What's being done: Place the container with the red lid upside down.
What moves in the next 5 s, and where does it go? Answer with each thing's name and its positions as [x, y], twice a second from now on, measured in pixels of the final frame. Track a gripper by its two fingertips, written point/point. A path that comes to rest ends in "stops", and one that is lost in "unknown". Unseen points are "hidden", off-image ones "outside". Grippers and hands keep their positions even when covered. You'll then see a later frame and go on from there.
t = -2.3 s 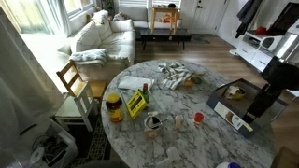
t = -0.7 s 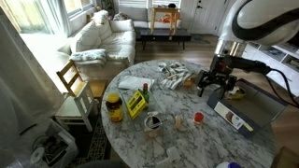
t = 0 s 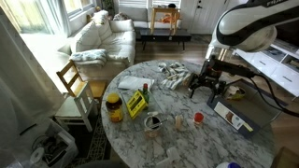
small container with red lid: [198, 119] [198, 119] [198, 119] [198, 119] [198, 119] [197, 117] [201, 114] [207, 112] [206, 115] hidden hidden
gripper: [210, 102]/[191, 98] [216, 107]/[197, 105] [213, 116]/[195, 113] [208, 116]/[192, 112] [203, 119]/[195, 116] [202, 118]/[194, 115] [206, 114]/[197, 112] [213, 111]/[205, 109] [212, 115]/[204, 113] [211, 115]/[203, 114] [210, 113]/[202, 112]

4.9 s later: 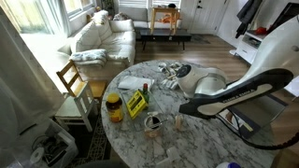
small container with red lid: hidden hidden [201, 119] [201, 119] [201, 119] [201, 119] [201, 119] [199, 117] [197, 114] [199, 109] [200, 108]
gripper: [210, 114]/[202, 112] [212, 114]/[198, 111] [212, 112]/[196, 108] [213, 111]/[198, 105] [213, 112]/[198, 106] [215, 115]/[200, 108] [210, 119]/[197, 111] [205, 118]/[198, 113] [204, 116]/[198, 111] [205, 110]/[200, 106] [210, 108]/[204, 103]

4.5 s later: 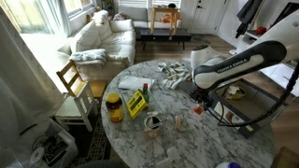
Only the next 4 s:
gripper: [206, 110]/[200, 105] [210, 108]/[204, 103] [207, 106]/[202, 101] [206, 104]/[202, 99] [206, 105]/[200, 99] [206, 104]/[196, 95] [209, 95]/[197, 88] [215, 90]/[199, 86] [218, 90]/[201, 91]

